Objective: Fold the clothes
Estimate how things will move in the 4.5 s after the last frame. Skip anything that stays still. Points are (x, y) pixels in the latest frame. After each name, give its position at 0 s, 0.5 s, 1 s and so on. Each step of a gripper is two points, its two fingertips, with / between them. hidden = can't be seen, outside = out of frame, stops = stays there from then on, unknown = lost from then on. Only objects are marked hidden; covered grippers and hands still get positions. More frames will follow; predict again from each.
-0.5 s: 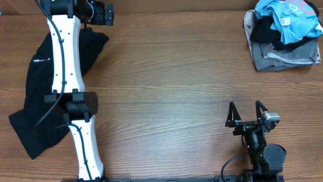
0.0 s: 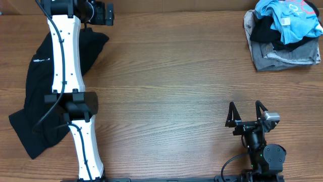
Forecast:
robot's left gripper: (89, 16)/(114, 17) (103, 36)/(132, 43) (104, 62)/(131, 71) (88, 95)/(117, 100) (89, 105)/(117, 109) stops

